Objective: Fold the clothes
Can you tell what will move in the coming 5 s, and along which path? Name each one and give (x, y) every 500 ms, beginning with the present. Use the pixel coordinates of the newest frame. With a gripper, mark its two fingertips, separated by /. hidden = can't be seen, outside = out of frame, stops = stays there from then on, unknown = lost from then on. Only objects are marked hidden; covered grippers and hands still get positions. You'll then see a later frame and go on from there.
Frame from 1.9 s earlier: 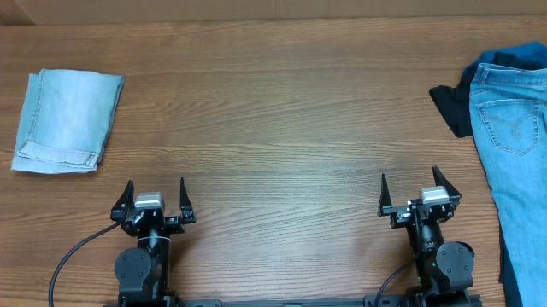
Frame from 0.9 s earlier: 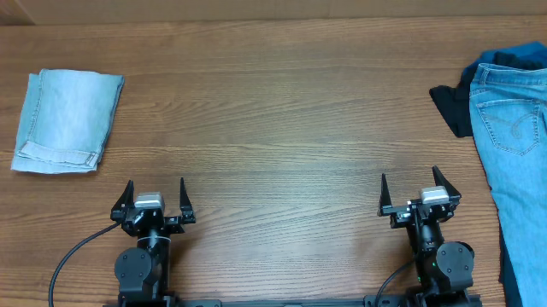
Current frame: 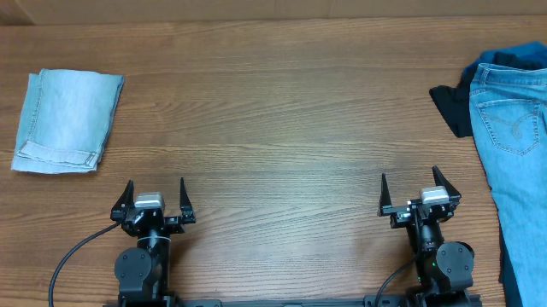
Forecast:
robot's right gripper: (382, 174)/(431, 168) (382, 174)/(431, 168) (382, 174)/(431, 168) (382, 174)/(431, 168) (382, 174)/(431, 168) (382, 174)/(431, 168) (382, 174)/(431, 168) (382, 174)/(431, 168) (382, 174)/(431, 168) (383, 173)/(433, 167) (486, 127)/outside

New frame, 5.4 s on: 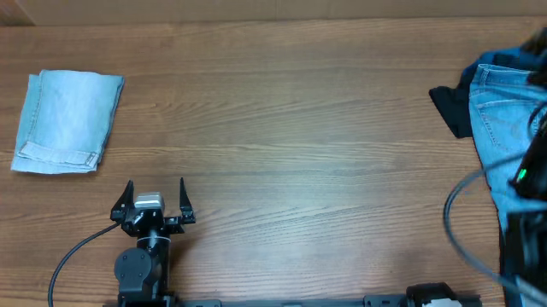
blue jeans with frayed hems: (521, 166) (521, 166) (521, 166) (521, 166) (528, 161) (534, 155) (540, 149) (509, 133) (455, 117) (394, 168) (350, 159)
robot's right gripper: outside outside outside outside (532, 56)/(531, 93) (524, 77)/(524, 77) outside outside outside (227, 8)/(227, 8) (190, 30)/(191, 30)

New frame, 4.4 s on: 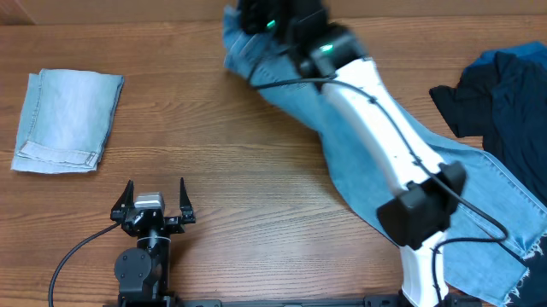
blue jeans with frayed hems: (400, 169) (356, 161) (342, 159) (333, 159) (324, 159) (324, 159) (324, 159) (324, 160) (324, 161) (322, 165) (319, 168)
robot's left gripper: (134, 182)/(182, 179) (134, 182)/(182, 179) (134, 182)/(182, 179) (134, 182)/(182, 178) (136, 172)/(187, 173) (126, 138)/(182, 143) (157, 107)/(200, 106) (179, 108)/(179, 108) (176, 136)/(176, 136) (170, 160)/(170, 160) (166, 180)/(166, 180)
robot's right gripper: outside (191, 29)/(191, 29) (137, 57)/(181, 43) (241, 37)/(289, 31) (369, 57)/(407, 65) (384, 59)/(421, 69) (382, 52)/(420, 62) (382, 57)/(421, 67) (387, 59)/(429, 69) (385, 57)/(431, 68) (380, 70)/(425, 81)

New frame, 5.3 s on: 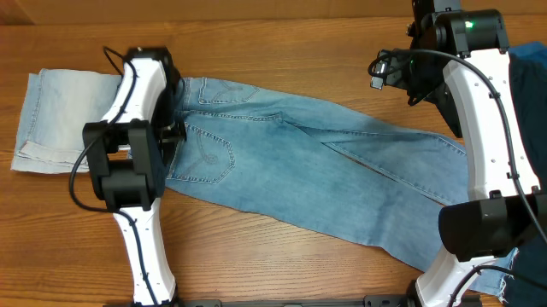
robot's left gripper: (165, 165)/(166, 165) (138, 69)/(172, 60) (158, 59)/(180, 46) (170, 71)/(174, 69) (176, 84)/(176, 84) (160, 81)/(180, 71) (162, 59)/(191, 47) (175, 74)/(197, 65) (178, 72)/(196, 63) (175, 71)/(196, 61) (175, 68)/(191, 61)
robot's right gripper: (375, 84)/(418, 96) (374, 82)/(417, 95) (376, 92)/(419, 104) (375, 91)/(419, 104) (386, 99)/(412, 106) (384, 95)/(416, 104) (377, 110)/(409, 118) (388, 107)/(389, 107) (379, 125)/(380, 125) (377, 130)/(377, 130) (377, 143)/(377, 143)

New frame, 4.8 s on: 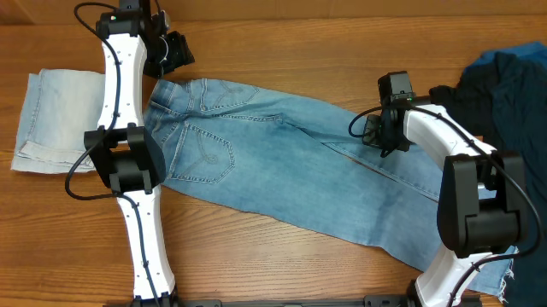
robot's left gripper: (175, 69)/(194, 60) (173, 72)/(187, 66) (166, 76)/(183, 70) (169, 83)/(187, 76) (188, 71)/(188, 71) (172, 28)/(172, 28) (153, 33)/(153, 33) (181, 46)/(181, 46) (191, 83)/(191, 83) (184, 113)/(184, 113) (185, 120)/(185, 120)
robot's right gripper: (377, 142)/(377, 142) (377, 144)/(377, 144) (377, 145)/(378, 146) (376, 146)/(379, 147) (376, 147)/(379, 147) (377, 145)/(378, 146) (376, 137)/(376, 137) (366, 124)/(366, 124) (373, 98)/(373, 98) (376, 92)/(378, 93) (378, 96)/(388, 98)

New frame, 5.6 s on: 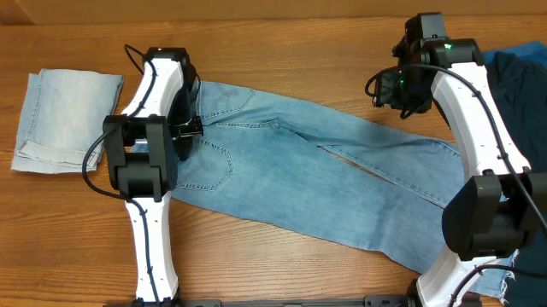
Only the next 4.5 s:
blue jeans with frayed hems: (317, 171) (317, 171) (317, 171) (317, 171) (317, 171) (316, 171) (310, 165) (306, 162) stops
robot's left gripper: (186, 159)/(186, 159) (161, 75)/(197, 71) (190, 83)/(212, 86) (184, 84)/(203, 86) (180, 84)/(199, 86) (178, 84)/(198, 86) (174, 84)/(194, 86) (158, 87)/(168, 86) (146, 62)/(162, 58) (130, 81)/(162, 60)
robot's right gripper: (373, 102)/(398, 106) (404, 113)/(432, 127) (416, 129)/(438, 147) (410, 134)/(425, 153) (411, 128)/(421, 146) (411, 132)/(411, 133) (380, 97)/(380, 97) (385, 74)/(385, 74) (375, 68)/(398, 80) (377, 90)/(409, 99)

